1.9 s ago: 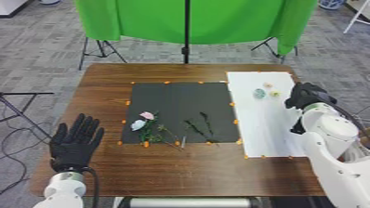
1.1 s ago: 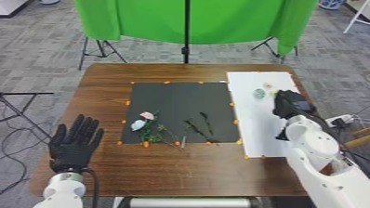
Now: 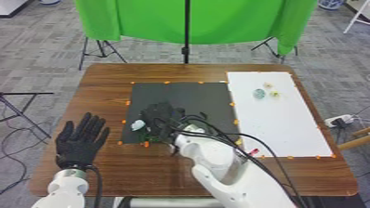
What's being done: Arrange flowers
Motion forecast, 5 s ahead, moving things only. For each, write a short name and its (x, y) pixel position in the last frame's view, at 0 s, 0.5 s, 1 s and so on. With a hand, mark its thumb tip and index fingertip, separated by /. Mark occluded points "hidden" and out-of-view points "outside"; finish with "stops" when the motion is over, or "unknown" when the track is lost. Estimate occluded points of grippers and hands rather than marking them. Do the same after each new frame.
pink flower: hidden (147, 116) (147, 116) (147, 116) (146, 116) hidden (149, 114) (149, 107) (153, 102) (156, 101) (157, 102)
left hand: (69, 122)/(88, 113) (71, 121)/(89, 112) (69, 121)/(88, 113) (69, 121)/(88, 113) (72, 120)/(91, 112) (72, 117)/(90, 109) stops
right hand: (154, 131)/(146, 124) (156, 132)/(147, 125) (157, 136)/(150, 128) (157, 135)/(147, 125) (147, 120)/(140, 111) (145, 119)/(136, 110) (149, 117)/(143, 111) (150, 111)/(146, 104) (154, 105)/(149, 99) (156, 104)/(151, 97) (155, 103)/(151, 95)

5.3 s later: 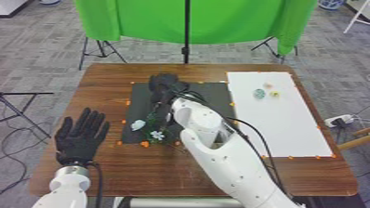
round teal-blue flower: (260, 94) hidden hidden hidden hidden (184, 121) (183, 126) (183, 133) (180, 135) stops
right hand: (156, 102)/(152, 91) (200, 101)/(195, 93) (244, 101)/(239, 95) (246, 105)/(241, 99) (222, 112)/(215, 106) (197, 119)/(190, 113) (186, 126)/(178, 121) (187, 132)/(178, 128) (187, 127)/(179, 122) (243, 99)/(241, 89) (274, 95)/(274, 85)

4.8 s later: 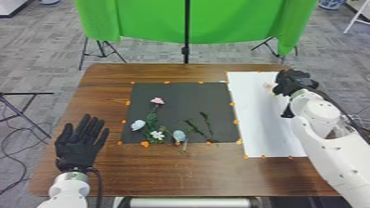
small yellow flower: (275, 94) hidden hidden hidden (199, 117) (199, 120) stops
small peach flower: (268, 86) (268, 86) (268, 86) (268, 86) (268, 86) (268, 86) (268, 86) (268, 86) (267, 86) hidden (227, 98)
left hand: (69, 124)/(87, 115) (70, 123)/(88, 114) (70, 122)/(89, 114) (70, 122)/(89, 113) (71, 121)/(90, 112) (72, 121)/(90, 112) (72, 121)/(90, 112) (76, 119)/(95, 110) stops
right hand: (275, 92)/(277, 80) (271, 99)/(269, 93) (245, 105)/(241, 100) (219, 112)/(214, 107) (202, 117)/(197, 113) (202, 117)/(196, 109) (223, 101)/(219, 88) (265, 85)/(265, 74) (268, 92)/(267, 84) (262, 93)/(259, 89) (237, 100)/(235, 94)

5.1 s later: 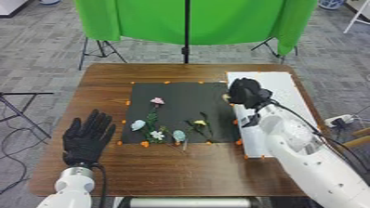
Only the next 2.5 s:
small peach flower: (227, 98) (216, 113) (215, 122) stops
left hand: (77, 118)/(96, 110) (79, 118)/(98, 110) (79, 118)/(98, 110) (64, 111)/(83, 101) (48, 104)/(68, 91) (32, 96)/(54, 82)
right hand: (231, 101)/(229, 95) (220, 116)/(218, 109) (220, 124)/(216, 116) (230, 109)/(227, 96) (240, 94)/(238, 75) (250, 79)/(249, 55)

